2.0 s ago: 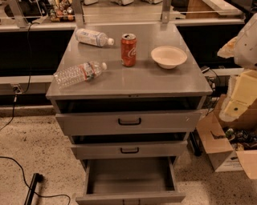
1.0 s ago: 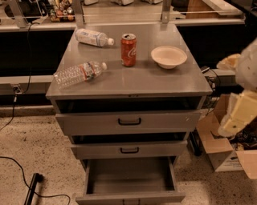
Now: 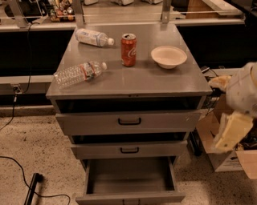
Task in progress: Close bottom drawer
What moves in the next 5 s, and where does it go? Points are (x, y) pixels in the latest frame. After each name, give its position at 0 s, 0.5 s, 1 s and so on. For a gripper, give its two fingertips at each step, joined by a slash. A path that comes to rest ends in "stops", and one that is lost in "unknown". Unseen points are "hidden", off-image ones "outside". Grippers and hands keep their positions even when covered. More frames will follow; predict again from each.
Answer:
robot gripper with yellow fingers: (209, 83)/(213, 150) (202, 107)/(204, 174) (194, 113)/(196, 175) (191, 117)/(188, 174) (189, 122)/(181, 173) (185, 128)/(177, 174) (179, 136)/(177, 179) (180, 143)/(177, 187) (178, 151)/(177, 195) (172, 158)/(171, 199) (165, 166)/(165, 203)

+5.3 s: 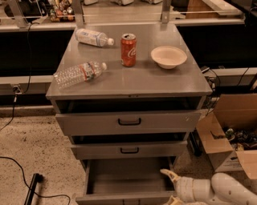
robot gripper with yellow fingers: (161, 171)/(161, 203) (156, 185)/(157, 203) (152, 200)/(153, 203) (159, 203)/(159, 203) (160, 203)/(161, 203) (159, 203)/(159, 203) (157, 203)/(158, 203) (157, 203)/(157, 203) (155, 203)/(155, 203) (149, 203)/(149, 203) (146, 200)/(146, 202)

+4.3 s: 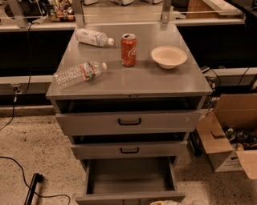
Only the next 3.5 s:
grey drawer with black handle: (131, 183) (130, 181) (130, 177) (130, 172) (130, 168) (129, 164) stops
robot gripper with yellow fingers: (150, 203)/(151, 203) (147, 201)/(147, 203) (145, 194)/(146, 196) (144, 185)/(145, 188) (144, 178)/(144, 181) (143, 173)/(143, 176) (143, 171)/(143, 173) (142, 170)/(143, 173)

